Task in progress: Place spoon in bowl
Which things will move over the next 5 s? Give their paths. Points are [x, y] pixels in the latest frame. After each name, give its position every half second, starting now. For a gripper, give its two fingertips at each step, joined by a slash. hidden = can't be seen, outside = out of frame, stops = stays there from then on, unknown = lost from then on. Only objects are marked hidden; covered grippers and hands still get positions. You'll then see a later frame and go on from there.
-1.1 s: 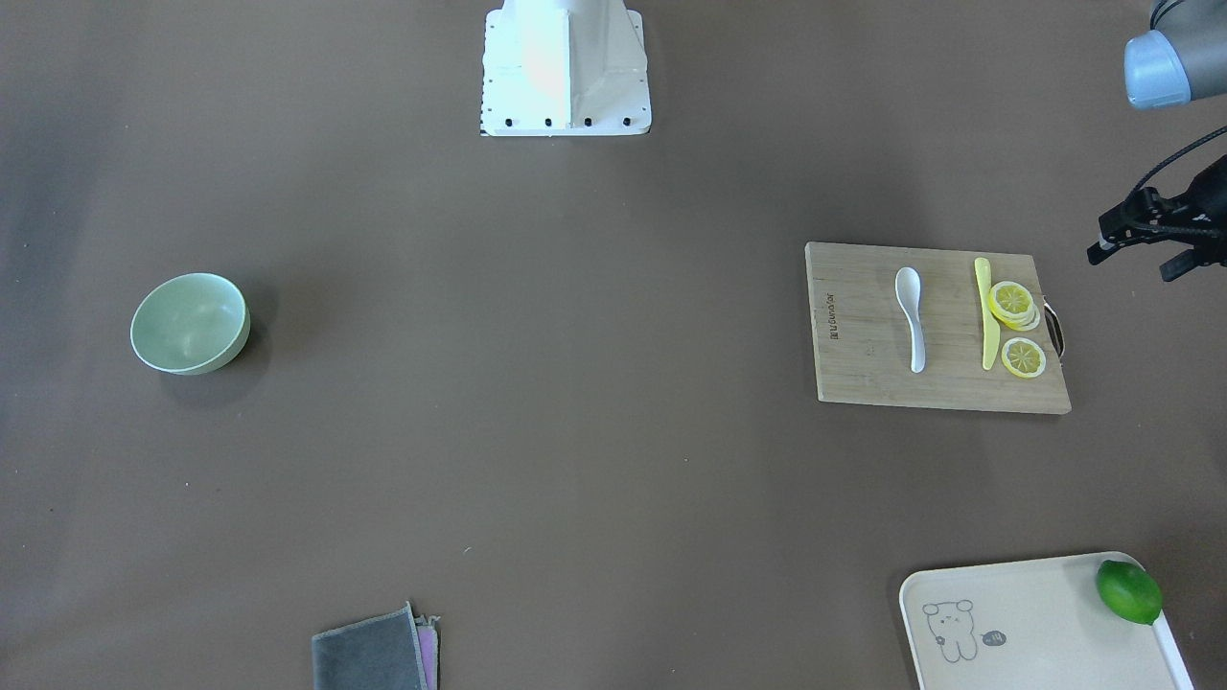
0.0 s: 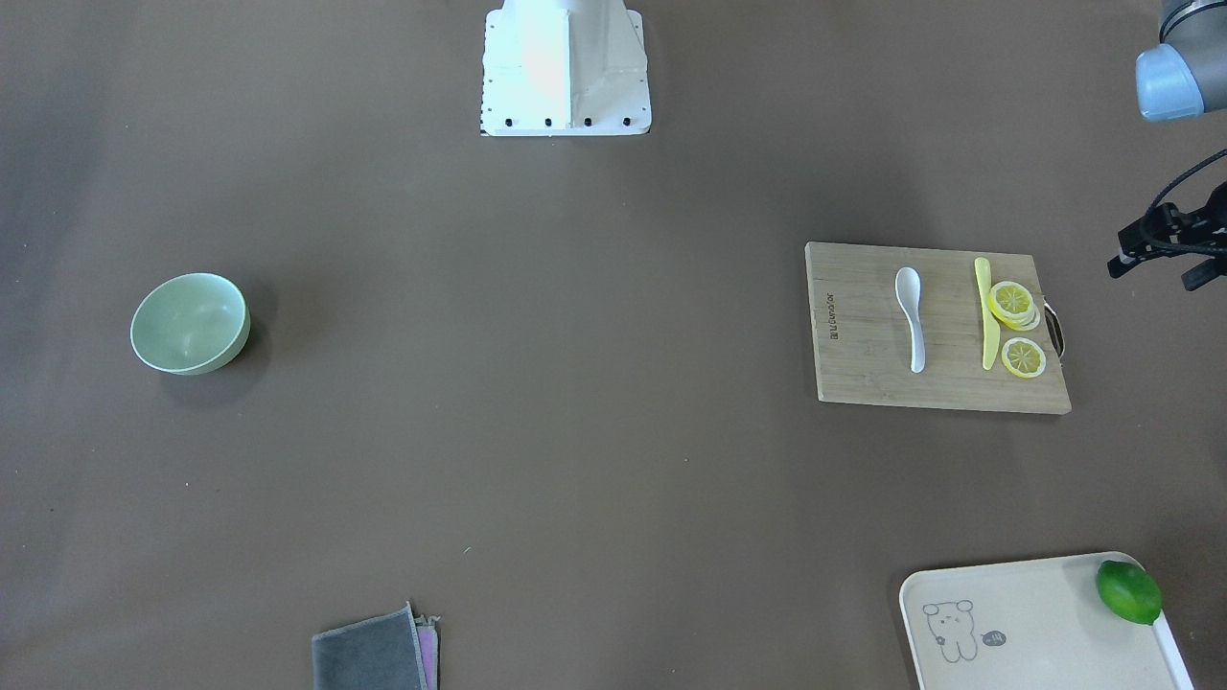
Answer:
robot's left gripper: [1182, 285]/[1113, 272] outside/[1202, 272] outside/[1221, 265] outside/[1219, 258] outside/[1217, 258] outside/[1216, 256] outside/[1213, 257] [1185, 290]/[1115, 285] [1066, 320]/[999, 314] [999, 333]/[933, 328] [985, 339]/[919, 336]
robot's right gripper: outside outside outside outside outside outside outside outside [99, 304]/[25, 317] [156, 335]/[94, 347] [163, 345]/[126, 352]

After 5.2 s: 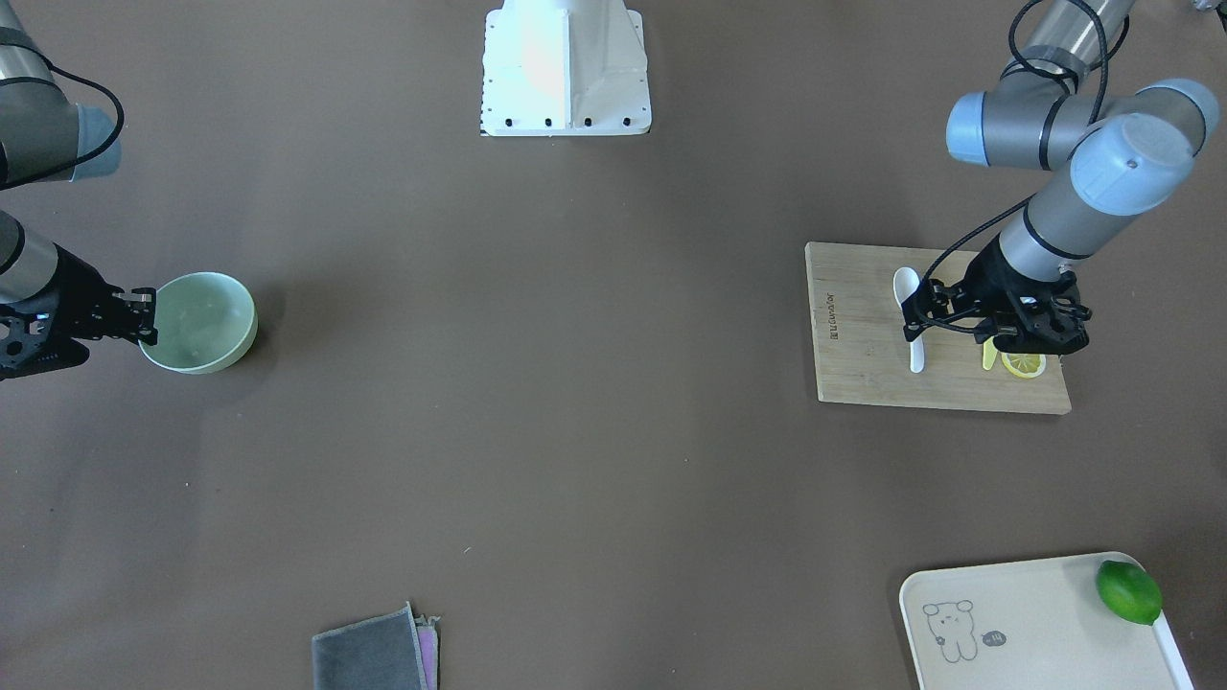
pale green bowl: [197, 322] [329, 297] [461, 271] [558, 255] stops
white soup spoon: [911, 314] [897, 312] [884, 309] [821, 290] [661, 242] [618, 237] [576, 231] [555, 228] stops
robot's left gripper: [973, 339]/[908, 336] [944, 339]/[893, 338] [915, 339]/[901, 338] [834, 321]/[823, 320] [644, 257]/[632, 255] [561, 230]/[549, 228] [617, 279]/[567, 272] [781, 324]/[716, 311] [1059, 355]/[986, 334] outside/[1192, 301] outside
robot's right gripper: [163, 345]/[155, 346] [309, 323]/[306, 323] [469, 281]/[466, 282] [524, 260]/[520, 260] [491, 289]/[445, 294] [374, 309]/[308, 320] [343, 311]/[277, 322] [232, 339]/[161, 354] [7, 379]/outside outside outside

